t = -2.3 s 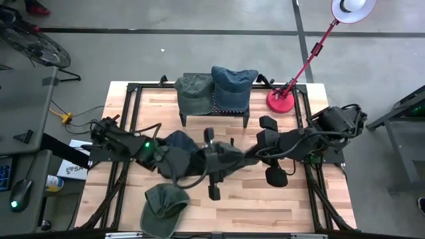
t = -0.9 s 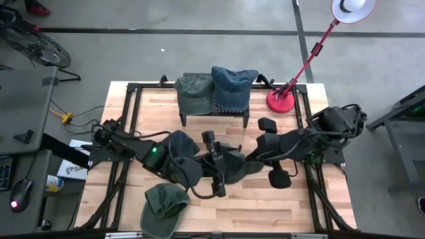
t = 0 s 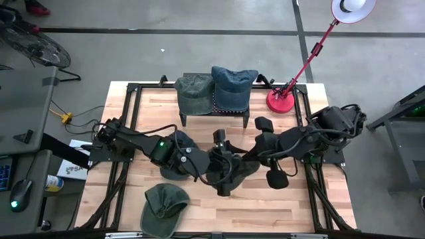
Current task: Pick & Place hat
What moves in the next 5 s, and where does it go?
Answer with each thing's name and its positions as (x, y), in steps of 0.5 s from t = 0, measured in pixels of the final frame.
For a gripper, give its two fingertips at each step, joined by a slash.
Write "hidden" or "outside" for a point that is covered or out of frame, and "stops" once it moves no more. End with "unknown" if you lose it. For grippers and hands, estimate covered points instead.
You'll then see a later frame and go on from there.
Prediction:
dark green baseball cap: (232, 167) (231, 166) (231, 165) (227, 160) (211, 139) (191, 107) (193, 79) (211, 91) (224, 103) (211, 100) (200, 98)
robot's left gripper: (248, 152)/(250, 168) (248, 157)/(248, 159) (248, 157)/(248, 158) (245, 154)/(245, 154) (222, 128)/(222, 128) (201, 85)/(201, 85) (202, 58)/(202, 58) (215, 52)/(215, 52) (239, 91)/(239, 91) (223, 95)/(223, 95) (204, 78)/(204, 78)
robot's right gripper: (243, 159)/(243, 159) (243, 159)/(243, 159) (242, 155)/(242, 153) (258, 136)/(258, 124) (272, 121)/(274, 109) (270, 114)/(273, 102) (271, 106)/(275, 95) (263, 106)/(268, 96) (267, 111)/(271, 101) stops

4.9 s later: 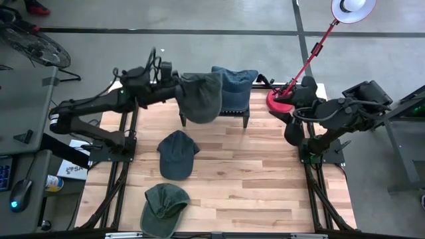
dark green baseball cap: (200, 97) (196, 90) (193, 87) stops
robot's left gripper: (206, 79)/(206, 79) (199, 70)/(199, 70) (194, 65)/(194, 65) (191, 66)/(191, 66) (192, 70)/(192, 70) (194, 70)/(194, 70) (192, 66)/(192, 66) (195, 70)/(195, 70) (192, 67)/(192, 67) (192, 68)/(192, 68) (188, 61)/(191, 63)
robot's right gripper: (270, 112)/(274, 101) (270, 106)/(276, 96) (271, 100)/(277, 91) (271, 99)/(278, 89) (270, 95)/(277, 86) stops

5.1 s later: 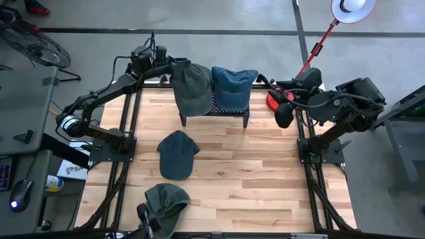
navy blue baseball cap: (177, 155) (177, 155) (177, 155) (177, 155) (177, 155) (177, 156) (177, 156) (177, 156) (177, 157) (186, 157) (192, 150)
robot's left gripper: (187, 59)/(190, 61) (187, 49)/(189, 53) (182, 63)/(183, 69) (183, 110)/(186, 116) (170, 131)/(176, 137) (165, 139)/(171, 143) (158, 141)/(164, 145) (159, 145)/(164, 149) (163, 150)/(164, 151) (174, 147)/(174, 147) (187, 145)/(187, 145)
robot's right gripper: (269, 92)/(276, 84) (269, 92)/(277, 84) (269, 95)/(275, 86) (259, 108)/(263, 98) (258, 112)/(261, 101) (257, 111)/(262, 101) (256, 110)/(261, 101) (256, 109)/(262, 100) (256, 107)/(262, 98) (254, 117)/(257, 106) (246, 124)/(247, 112)

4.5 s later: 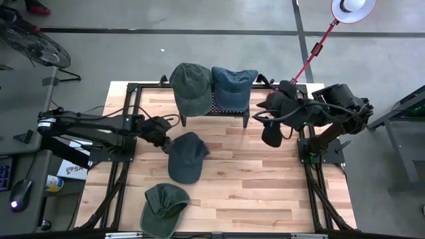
navy blue baseball cap: (186, 157) (192, 150) (204, 161) (207, 160) (207, 160) (207, 152) (207, 144) (223, 130) (232, 110) (234, 98) (233, 92)
robot's left gripper: (174, 147)/(174, 147) (187, 145)/(187, 145) (198, 153)/(198, 153) (201, 153)/(201, 153) (201, 153)/(201, 153) (201, 152)/(201, 152) (203, 138)/(201, 145) (195, 118)/(196, 128) (193, 112)/(195, 121) (192, 109)/(195, 118) (192, 108)/(194, 117)
robot's right gripper: (254, 117)/(257, 106) (246, 124)/(247, 112) (230, 140)/(227, 128) (228, 145)/(225, 135) (224, 145)/(222, 135) (225, 140)/(225, 137) (227, 137)/(227, 135) (238, 118)/(238, 116) (240, 94)/(240, 91) (243, 79)/(243, 77) (241, 72)/(241, 70)

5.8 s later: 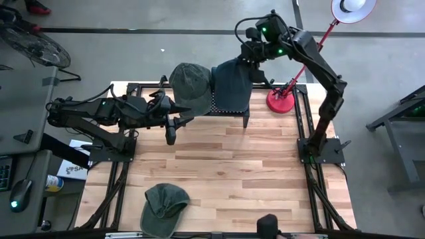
robot's left gripper: (191, 109)/(194, 117) (191, 109)/(194, 117) (191, 109)/(194, 117) (191, 109)/(194, 117) (190, 111)/(193, 119) (170, 135)/(175, 140) (154, 169)/(161, 172) (146, 204)/(154, 206) (140, 208)/(148, 210) (137, 209)/(144, 211) (143, 211)/(149, 214)
robot's right gripper: (236, 62)/(236, 60) (232, 60)/(232, 58) (230, 59)/(230, 56) (232, 57)/(233, 51) (236, 59)/(239, 48) (253, 70)/(257, 57) (264, 88)/(267, 75) (264, 93)/(266, 79) (264, 93)/(266, 79) (263, 93)/(266, 80) (264, 88)/(268, 76)

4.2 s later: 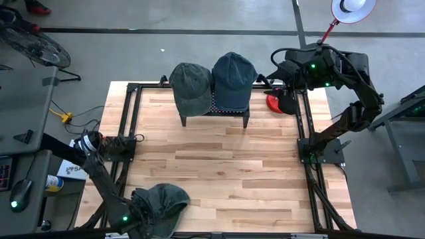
dark green baseball cap: (164, 210) (163, 210) (168, 212) (180, 206) (197, 196) (206, 189) (214, 183) (222, 178) stops
robot's left gripper: (137, 208)/(145, 210) (140, 210)/(147, 213) (147, 215)/(149, 216) (164, 210)/(164, 210) (176, 190)/(176, 190) (192, 162)/(192, 163) (202, 161)/(201, 162) (206, 165)/(206, 165) (210, 165)/(210, 165) stops
robot's right gripper: (264, 93)/(266, 80) (264, 91)/(267, 78) (264, 88)/(268, 76) (263, 96)/(266, 84) (262, 112)/(258, 97) (261, 128)/(255, 113) (257, 136)/(250, 123) (256, 145)/(249, 135) (249, 154)/(242, 145) (241, 161)/(234, 155) (238, 158)/(238, 157)

